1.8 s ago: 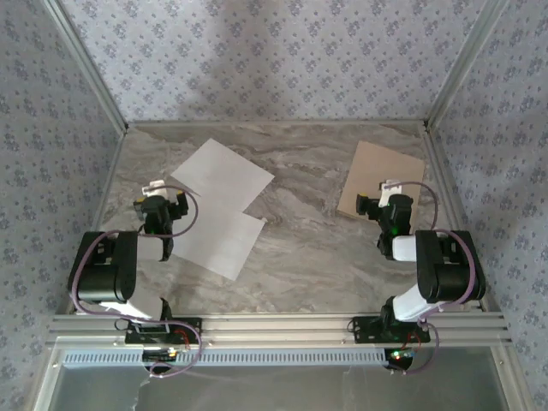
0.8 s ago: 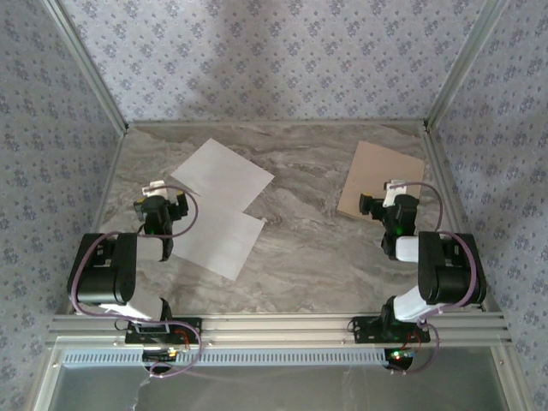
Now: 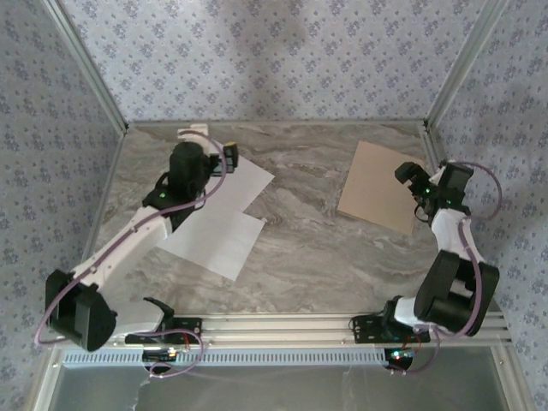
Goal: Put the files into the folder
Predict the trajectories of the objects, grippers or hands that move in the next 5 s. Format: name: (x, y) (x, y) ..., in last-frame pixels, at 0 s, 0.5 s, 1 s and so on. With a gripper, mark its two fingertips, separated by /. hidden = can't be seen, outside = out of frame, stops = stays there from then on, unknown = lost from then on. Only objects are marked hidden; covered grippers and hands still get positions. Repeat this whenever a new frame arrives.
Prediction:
brown cardboard folder: (383, 187) (381, 187) (372, 188) (364, 189) (363, 190) (363, 190) (364, 191) (365, 191) (365, 191) (363, 191) (355, 194)
robot's left gripper: (196, 146)/(229, 145) (262, 158)/(291, 160) (297, 175)/(320, 175) (301, 179)/(324, 178) (307, 180)/(329, 178) (307, 181)/(329, 180) (308, 186)/(330, 185) (309, 187)/(330, 186) (310, 188)/(329, 186) (314, 195)/(330, 195) (304, 210)/(319, 209)
robot's right gripper: (400, 170)/(418, 190) (374, 180)/(389, 200) (355, 180)/(373, 197) (346, 186)/(365, 202) (367, 191)/(383, 211) (366, 196)/(382, 217) (367, 198)/(383, 219) (368, 201)/(385, 222) (367, 203)/(383, 224) (365, 204)/(383, 224) (356, 207)/(375, 225)

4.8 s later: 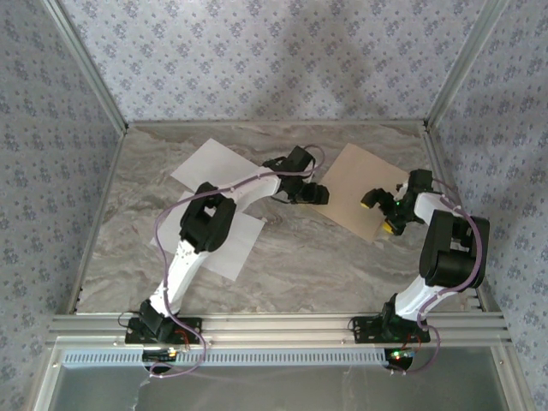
brown cardboard folder: (360, 192) (348, 198) (337, 204) (335, 202) (333, 200) (330, 196) (324, 192) (315, 191) (307, 192) (303, 191) (301, 189)
robot's left gripper: (309, 203)/(325, 203) (294, 221)/(310, 220) (287, 223)/(305, 221) (286, 211)/(304, 208) (290, 213)/(307, 211) (291, 216)/(308, 213) (278, 213)/(303, 214) (269, 203)/(294, 213) (264, 195)/(287, 207) (259, 183)/(271, 188) (262, 178)/(265, 178)
robot's right gripper: (363, 205)/(381, 224) (344, 216)/(364, 232) (344, 218)/(365, 234) (344, 217)/(364, 234) (340, 212)/(359, 228) (340, 196)/(356, 211) (327, 185)/(340, 198) (297, 169)/(309, 181) (268, 158)/(279, 171) (266, 153)/(276, 166) (280, 149)/(292, 162)

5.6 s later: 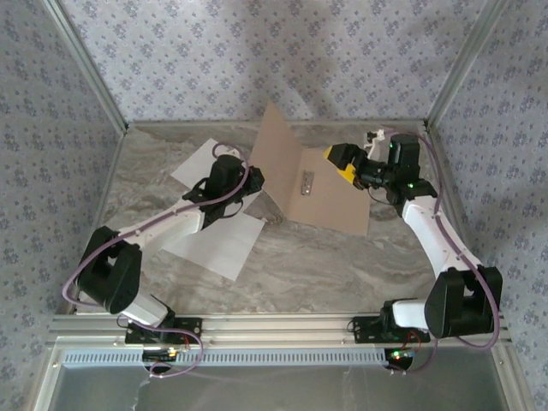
brown cardboard folder: (308, 181) (321, 183) (326, 186) (330, 188) stops
white paper sheet: (209, 234) (209, 234) (209, 234) (209, 234) (209, 234) (209, 234) (209, 234) (208, 235) (198, 245) stops
robot's left gripper: (260, 175)/(261, 175) (271, 190)/(271, 190) (271, 203)/(271, 203) (267, 217)/(279, 206) (249, 221)/(270, 204) (231, 232)/(255, 219) (244, 253)/(267, 244) (236, 270)/(260, 263) (213, 288)/(240, 283) (194, 271)/(218, 260) (173, 264)/(193, 244)
robot's right gripper: (325, 155)/(337, 169) (335, 161)/(347, 177) (335, 166)/(347, 182) (339, 170)/(350, 186) (338, 171)/(349, 187) (323, 174)/(335, 187) (299, 184)/(314, 195) (290, 185)/(305, 196) (274, 194)/(291, 203) (255, 205)/(274, 212) (234, 212)/(251, 214)

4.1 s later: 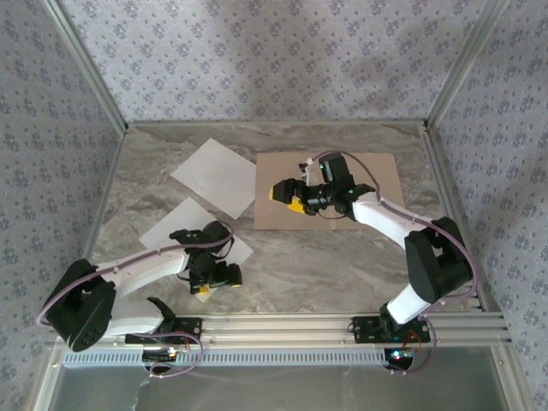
robot's left gripper: (208, 290)/(235, 284) (188, 266)/(211, 252) (170, 265)/(189, 245) (168, 272)/(185, 252) (168, 272)/(183, 254) (170, 272)/(185, 254) (170, 272)/(185, 255) (171, 272)/(185, 256) (171, 272)/(186, 254) (176, 269)/(191, 251) (181, 265)/(194, 248)
robot's right gripper: (270, 197)/(287, 205) (251, 208)/(270, 213) (228, 216)/(246, 217) (217, 230)/(233, 229) (217, 233)/(232, 232) (216, 237)/(231, 235) (217, 237)/(231, 235) (215, 239)/(230, 236) (211, 247)/(226, 244) stops

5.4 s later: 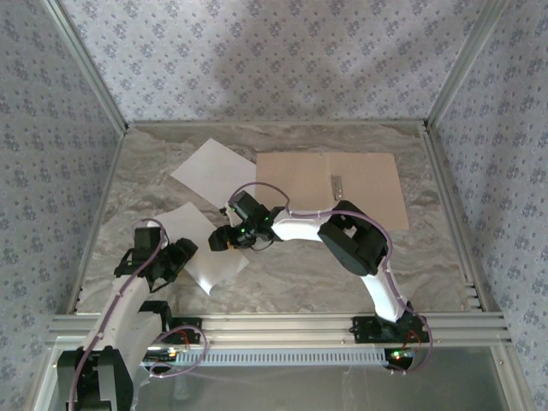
white paper sheet: (197, 247) (197, 247) (198, 245) (199, 240) (200, 221) (214, 196) (238, 175) (250, 184) (254, 192) (257, 195) (259, 198)
robot's left gripper: (182, 265)/(194, 250) (187, 260)/(195, 249) (188, 259)/(195, 250) (191, 247)/(197, 239) (196, 224)/(200, 216) (209, 196)/(213, 189) (233, 176)/(236, 169) (239, 190)/(243, 184) (241, 193)/(244, 187) (244, 200)/(247, 194) (244, 200)/(247, 194)
robot's right gripper: (211, 248)/(226, 247) (211, 249)/(226, 248) (213, 239)/(230, 240) (226, 214)/(239, 219) (244, 200)/(253, 213) (261, 179)/(259, 199) (272, 173)/(264, 193) (278, 173)/(269, 189) (278, 180)/(272, 191) (278, 183)/(274, 191) (277, 187)/(275, 193)

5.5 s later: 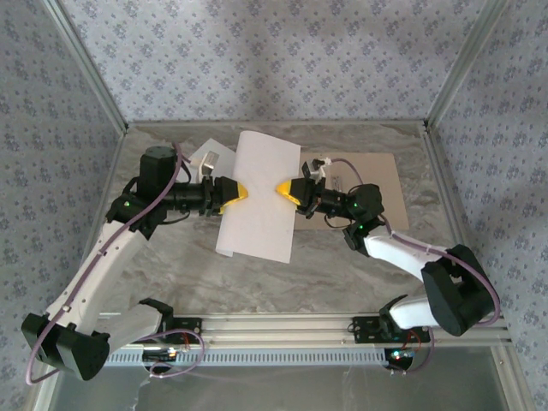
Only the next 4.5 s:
brown cardboard folder: (329, 191) (329, 191) (329, 191) (329, 191) (329, 191) (327, 193) (323, 196) (307, 209) (288, 224) (288, 224)
white paper sheet: (260, 197) (267, 198) (288, 200) (319, 205) (350, 209) (361, 209) (360, 208) (350, 204) (337, 200) (325, 202)
robot's left gripper: (244, 200)/(247, 194) (246, 201)/(250, 195) (241, 201)/(251, 189) (247, 202)/(264, 192) (274, 206)/(292, 203) (289, 206)/(305, 206) (286, 217)/(302, 216) (264, 245)/(280, 245) (246, 257)/(264, 257) (219, 246)/(238, 242)
robot's right gripper: (277, 188)/(276, 191) (276, 192)/(276, 192) (294, 190)/(294, 190) (340, 209)/(340, 209) (362, 209)/(363, 209) (363, 207)/(363, 207) (362, 206)/(363, 206) (355, 205)/(355, 205) (339, 199)/(340, 199) (326, 200)/(326, 200)

